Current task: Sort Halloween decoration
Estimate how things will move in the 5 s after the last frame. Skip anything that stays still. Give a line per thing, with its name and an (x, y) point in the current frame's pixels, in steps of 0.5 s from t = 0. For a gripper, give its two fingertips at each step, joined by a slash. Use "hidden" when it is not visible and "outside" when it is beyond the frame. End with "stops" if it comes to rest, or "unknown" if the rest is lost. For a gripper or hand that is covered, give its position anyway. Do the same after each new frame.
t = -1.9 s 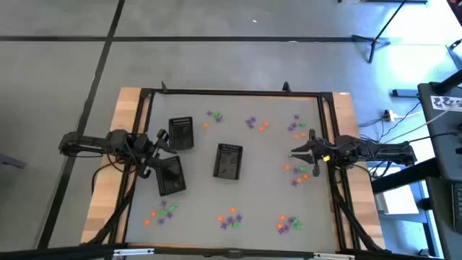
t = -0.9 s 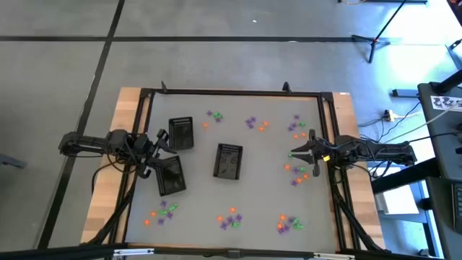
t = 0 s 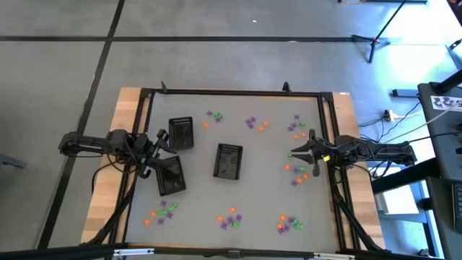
robot's right gripper: (292, 156)/(291, 152) (292, 156)/(291, 152) (292, 156)/(291, 152) (291, 155)/(291, 152) (292, 140)/(293, 137) (296, 133)/(296, 130) (292, 132)/(293, 129) (283, 133)/(284, 130) (275, 139)/(277, 136) (276, 147)/(278, 142) (281, 136)/(286, 130)

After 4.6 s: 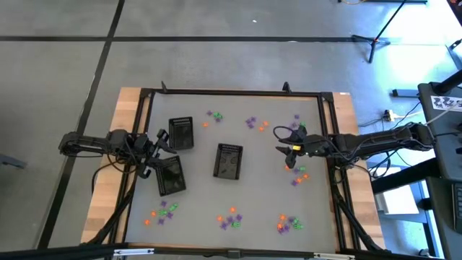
robot's right gripper: (276, 147)/(279, 141) (281, 136)/(286, 130) (271, 130)/(276, 124) (267, 125)/(272, 120) (266, 125)/(269, 122) (267, 121)/(267, 121) (263, 123)/(264, 122) (265, 125)/(270, 121) (265, 123)/(265, 122) (263, 119)/(263, 119) (262, 118)/(267, 114)

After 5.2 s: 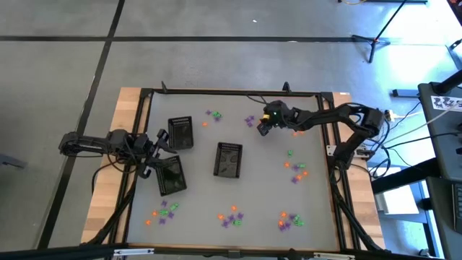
orange pumpkin decoration: (263, 120) hidden hidden (238, 150) (236, 153) (233, 154) (231, 154) stops
robot's left gripper: (176, 154)/(171, 163) (176, 154)/(171, 163) (176, 154)/(171, 163) (176, 154)/(172, 163) (176, 154)/(171, 163) (176, 154)/(172, 163) (176, 154)/(171, 163) (176, 154)/(172, 163) (176, 158)/(170, 166) (171, 155)/(166, 164) (150, 136)/(148, 147)
robot's right gripper: (260, 120)/(265, 116) (262, 121)/(264, 120) (262, 117)/(262, 117) (240, 140)/(240, 140) (238, 155)/(238, 155) (237, 158)/(238, 152) (236, 153)/(236, 147) stops

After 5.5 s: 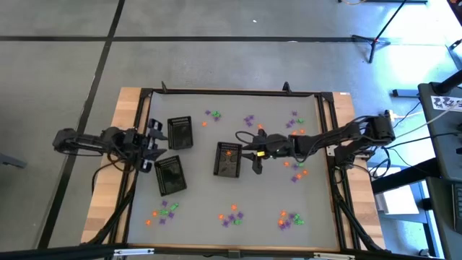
robot's left gripper: (169, 139)/(166, 150) (180, 116)/(184, 123) (197, 111)/(202, 117) (204, 113)/(209, 118) (203, 118)/(207, 123) (203, 119)/(207, 124) (204, 121)/(207, 126) (206, 121)/(209, 125) (207, 120)/(210, 124) (200, 122)/(203, 126) (204, 124)/(207, 129)
robot's right gripper: (241, 155)/(242, 149) (240, 153)/(241, 148) (235, 150)/(236, 144) (237, 142)/(239, 136) stops

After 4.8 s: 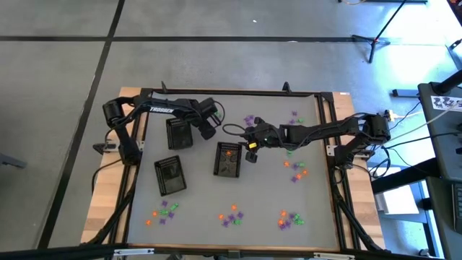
robot's left gripper: (203, 122)/(206, 126) (205, 125)/(207, 128) (205, 124)/(205, 124) (215, 132)/(215, 132) (218, 140)/(218, 140) (232, 161)/(232, 161) (222, 154)/(223, 156) (227, 156)/(229, 165) stops
robot's right gripper: (239, 142)/(240, 137) (239, 142)/(240, 137) (239, 142)/(240, 137) (239, 139)/(241, 134) (247, 151)/(249, 145) (259, 159)/(261, 153) (257, 169)/(259, 163) (256, 168)/(258, 163) (257, 157)/(261, 152) (238, 157)/(241, 151) (232, 157)/(234, 151)

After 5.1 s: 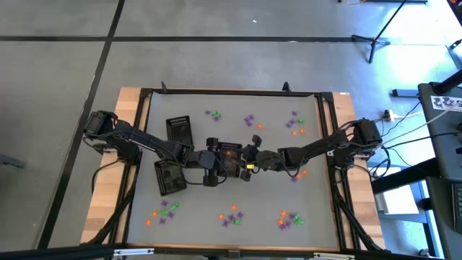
robot's left gripper: (228, 157)/(228, 166) (230, 155)/(230, 165) (225, 143)/(226, 153) (222, 137)/(224, 146) (223, 137)/(224, 146) (223, 138)/(224, 147) (223, 138)/(224, 147) (223, 138)/(224, 147) (223, 138)/(224, 147) (222, 139)/(223, 148) (221, 146)/(222, 155)
robot's right gripper: (232, 157)/(234, 151) (251, 152)/(253, 146) (282, 149)/(287, 146) (292, 148)/(298, 146) (292, 150)/(298, 148) (293, 150)/(298, 149) (290, 147)/(295, 146) (285, 152)/(291, 150) (286, 151)/(287, 150) (272, 144)/(272, 144) (250, 147)/(250, 147)

